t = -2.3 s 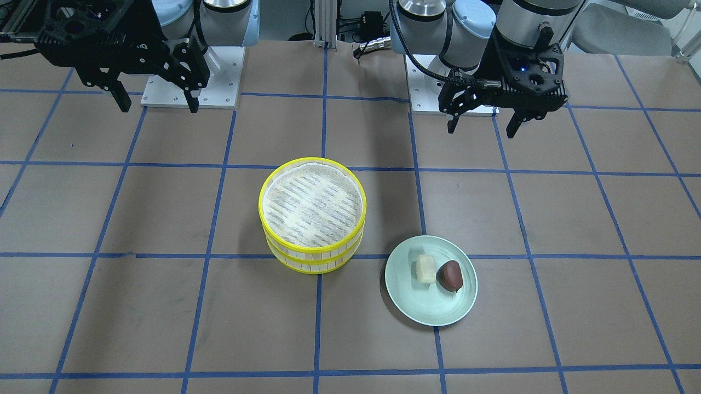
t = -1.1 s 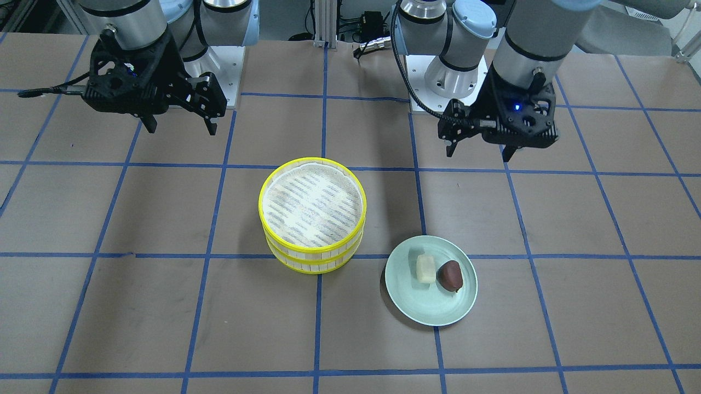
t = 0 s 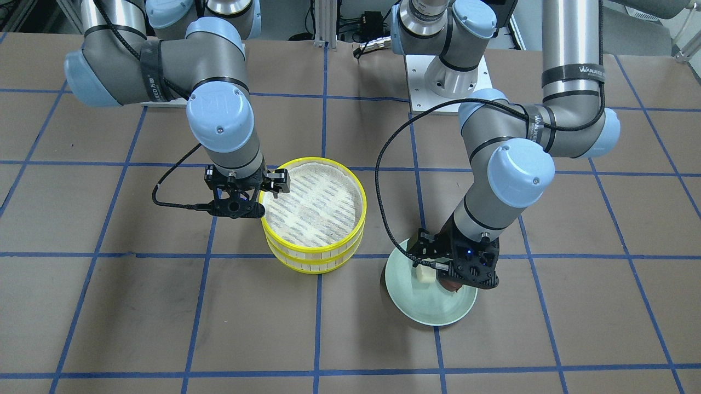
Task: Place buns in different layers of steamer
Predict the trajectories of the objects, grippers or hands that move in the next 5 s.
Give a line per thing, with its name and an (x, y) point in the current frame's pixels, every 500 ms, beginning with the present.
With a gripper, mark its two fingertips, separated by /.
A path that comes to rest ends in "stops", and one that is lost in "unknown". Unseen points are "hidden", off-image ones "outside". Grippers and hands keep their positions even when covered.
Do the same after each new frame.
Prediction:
yellow-rimmed steamer layer: (312, 209) (311, 208) (301, 208) (272, 210) (243, 211) (220, 212) (220, 212) (220, 212) (229, 213) (254, 213) (274, 212)
white bun: (424, 268) (424, 268) (418, 267) (399, 261) (381, 256) (364, 251) (353, 245) (342, 240) (334, 237) (330, 237) hidden
robot's left gripper: (459, 273)/(416, 263) (444, 278)/(408, 269) (440, 276)/(409, 268) (430, 276)/(421, 273) (419, 272)/(415, 272) (358, 246)/(355, 245) (323, 222)/(320, 222) (334, 216)/(311, 215) (345, 212)/(304, 210) (380, 230)/(338, 228) (439, 253)/(396, 247)
robot's right gripper: (276, 193)/(234, 191) (268, 200)/(248, 199) (253, 203)/(249, 203) (205, 209)/(201, 209) (164, 212)/(161, 212) (163, 211)/(159, 212) (162, 211)/(158, 212) (163, 211)/(159, 212) (164, 211)/(160, 211) (188, 206)/(185, 206) (248, 198)/(245, 198)

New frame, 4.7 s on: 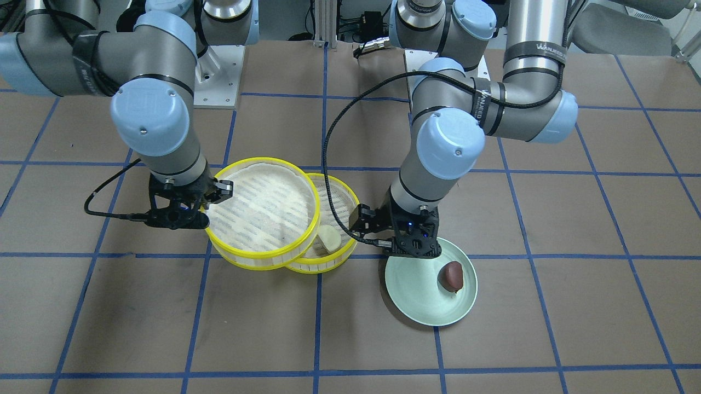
yellow-rimmed steamer layer: (262, 213) (280, 211) (298, 209) (313, 207) stops
brown bun: (451, 276) (451, 276) (451, 276) (451, 275) (450, 274) (449, 272) (446, 269) (420, 255) (385, 240) (343, 230) (300, 220)
robot's left gripper: (404, 241)/(361, 238) (449, 256)/(406, 249) (471, 271)/(432, 255) (471, 283)/(434, 266) (457, 282)/(442, 275) (456, 278)/(449, 276) (446, 267)/(440, 266) (425, 253)/(420, 252) (383, 235)/(378, 235) (323, 204)/(316, 204) (319, 192)/(291, 191)
robot's right gripper: (208, 204)/(205, 204) (258, 196)/(254, 196) (261, 198)/(258, 198) (260, 201)/(256, 201) (259, 202)/(256, 202) (259, 202)/(256, 202) (259, 202)/(256, 202) (267, 201)/(244, 201) (265, 151)/(213, 151) (219, 121)/(159, 120) (186, 123)/(124, 121)

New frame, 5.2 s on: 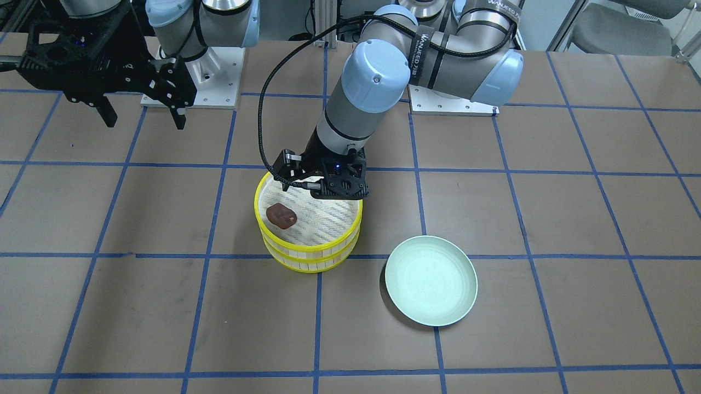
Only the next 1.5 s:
robot's left gripper: (330, 190)/(288, 189) (399, 201)/(353, 194) (478, 176)/(426, 167) (509, 144)/(453, 138)
robot's right gripper: (182, 128)/(119, 125) (175, 146)/(109, 143) stops

